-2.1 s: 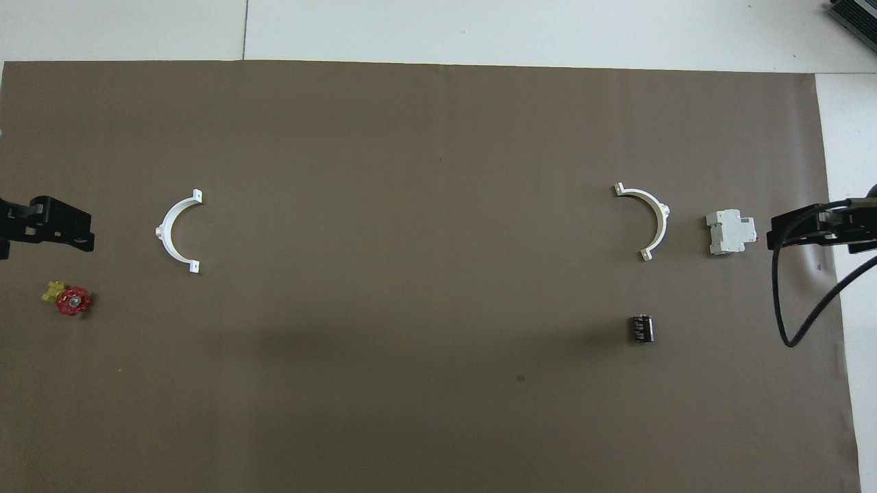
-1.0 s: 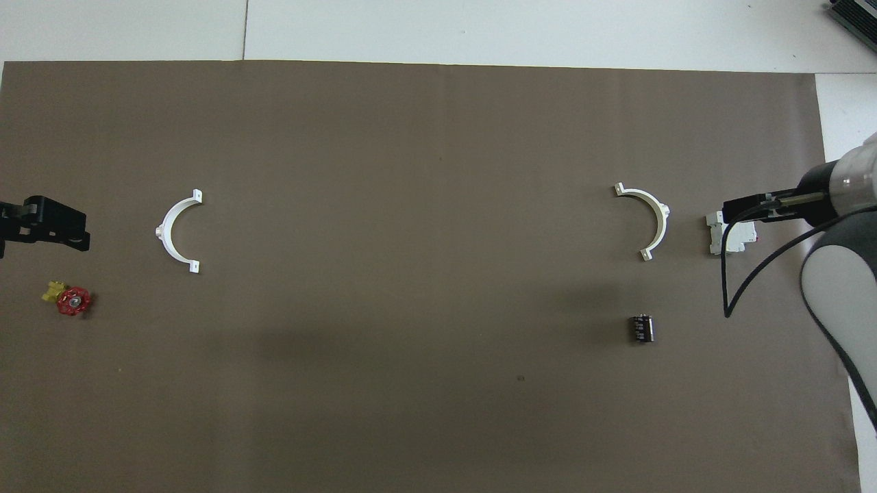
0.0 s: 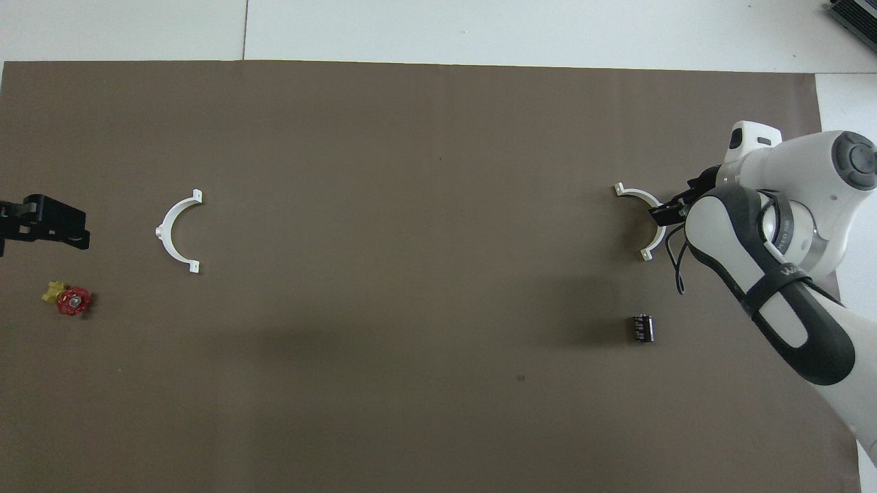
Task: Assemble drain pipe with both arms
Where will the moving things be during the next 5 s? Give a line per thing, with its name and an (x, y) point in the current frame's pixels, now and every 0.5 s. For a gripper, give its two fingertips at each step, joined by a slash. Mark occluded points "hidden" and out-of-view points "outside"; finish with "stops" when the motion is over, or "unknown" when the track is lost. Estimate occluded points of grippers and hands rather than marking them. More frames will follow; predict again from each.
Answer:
white half-ring pipe clamp: (644, 220) (644, 220) (648, 216) (631, 210) (571, 204) (497, 209) (444, 224) (423, 244) (420, 249) stops
robot's left gripper: (78, 239)/outside (78, 238)/outside (79, 238)/outside (78, 236)/outside (78, 235)/outside (78, 234)/outside (79, 234)/outside (79, 234)/outside (79, 234)/outside (80, 234)/outside (104, 232)/(29, 239)
robot's right gripper: (689, 187)/(653, 213) (675, 190)/(646, 212) (662, 199)/(656, 204) (655, 197)/(648, 201) (587, 192)/(579, 194) (509, 199)/(500, 201) (452, 219)/(444, 221) (441, 231)/(433, 234) (434, 239)/(426, 242) (447, 235)/(417, 244) (526, 194)/(470, 197)

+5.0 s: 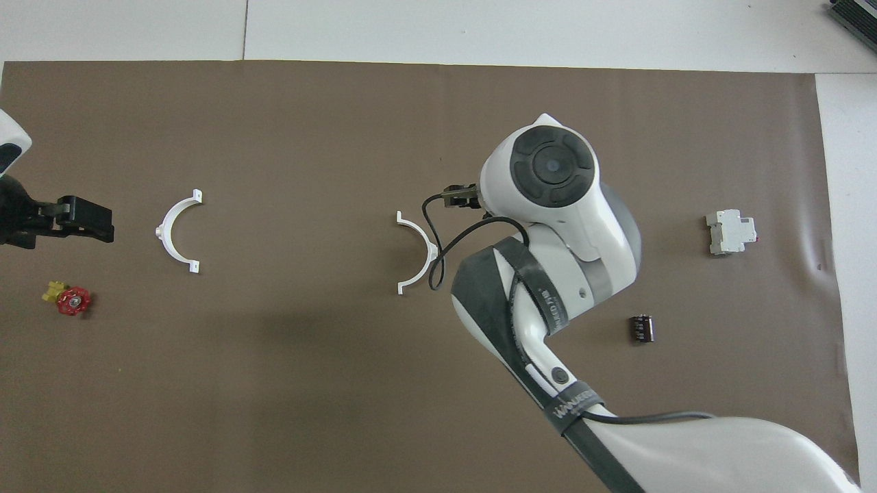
white half-ring pipe clamp: (178, 231) (178, 231) (178, 231) (178, 231) (178, 231) (178, 231) (178, 231) (182, 233) (200, 234) (235, 232) (283, 237)
robot's left gripper: (104, 232)/(29, 239) (141, 217)/(76, 222) (147, 231)/(90, 244) (169, 238)/(117, 253) (183, 236)/(136, 255) (187, 240)/(141, 260) (191, 240)/(147, 260) (182, 243)/(161, 253) (178, 246)/(174, 248) (225, 242)/(222, 244) (280, 252)/(277, 254)
robot's right gripper: (525, 195)/(469, 197) (681, 174)/(617, 166) (811, 198)/(740, 188) (855, 225)/(778, 220) (824, 227)/(746, 226) (836, 229)/(759, 226) (855, 229)/(779, 227) (851, 234)/(775, 230) stops

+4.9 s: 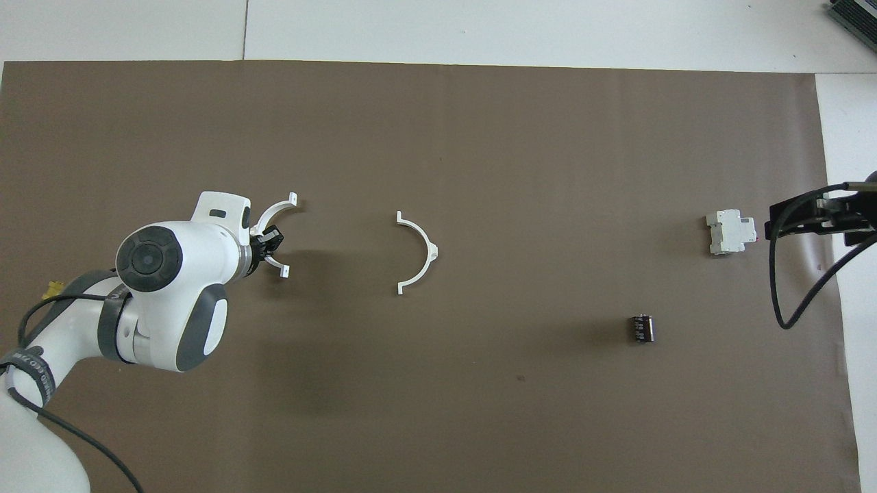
white half-ring pipe clamp: (271, 234) (314, 244) (333, 241) (341, 247) (348, 247) (355, 248) (366, 241) (361, 240) (358, 240) (354, 245) (356, 251)
robot's left gripper: (263, 248)/(260, 250) (310, 260)/(307, 262) (329, 255)/(326, 257) (334, 263)/(331, 265) (346, 263)/(343, 265) (351, 264)/(348, 266) (364, 257)/(361, 260) (358, 256)/(355, 258) (354, 254)/(351, 256) (350, 261)/(348, 264) (353, 268)/(350, 270)

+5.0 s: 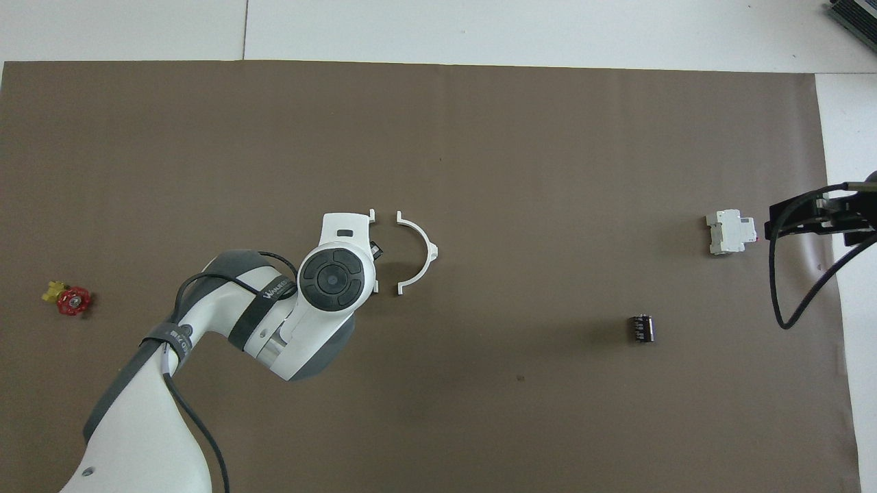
white half-ring pipe clamp: (356, 251) (362, 253) (366, 252) (369, 252) stops
robot's left gripper: (353, 268)/(350, 270) (359, 270)/(356, 272) (363, 269)/(361, 271) (367, 269)/(364, 272) stops

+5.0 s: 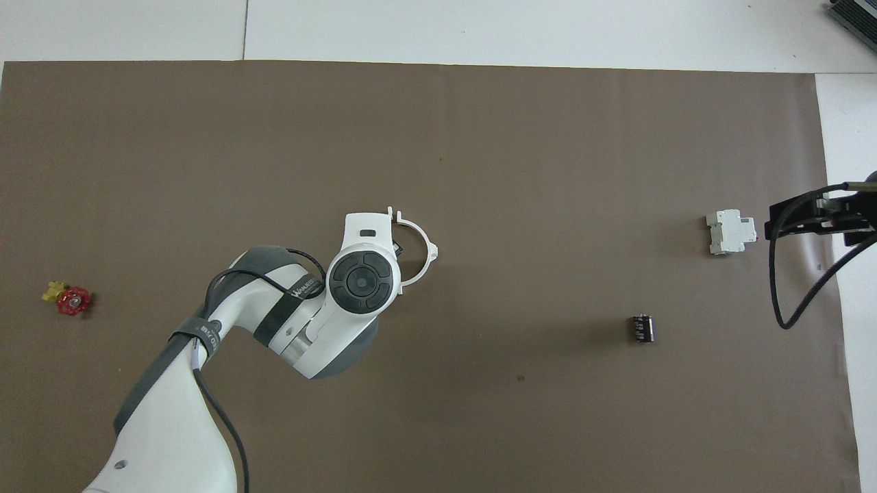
robot's left gripper: (371, 265)/(369, 268) (370, 265)/(368, 268) (370, 266)/(367, 268) (370, 266)/(367, 269) (370, 266)/(367, 269) (370, 266)/(368, 269) (370, 266)/(368, 269) (376, 264)/(364, 274) (385, 262)/(350, 293) (382, 260)/(347, 292) (360, 257)/(321, 293)

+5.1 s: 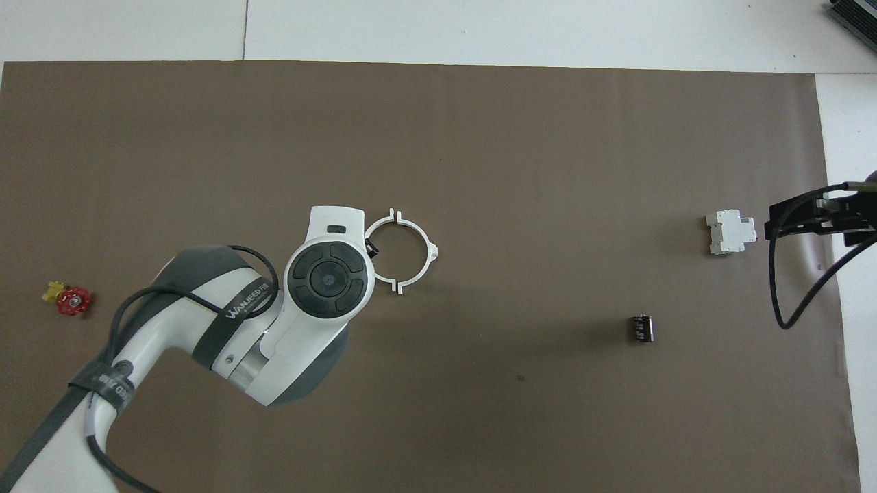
robot's left gripper: (353, 257)/(312, 293) (272, 243)/(216, 274) (127, 266)/(49, 283) (38, 282)/outside (18, 259)/outside (59, 271)/outside (56, 276)/outside (83, 253)/outside (87, 265)/(7, 267) (76, 247)/outside (79, 235)/(0, 239)

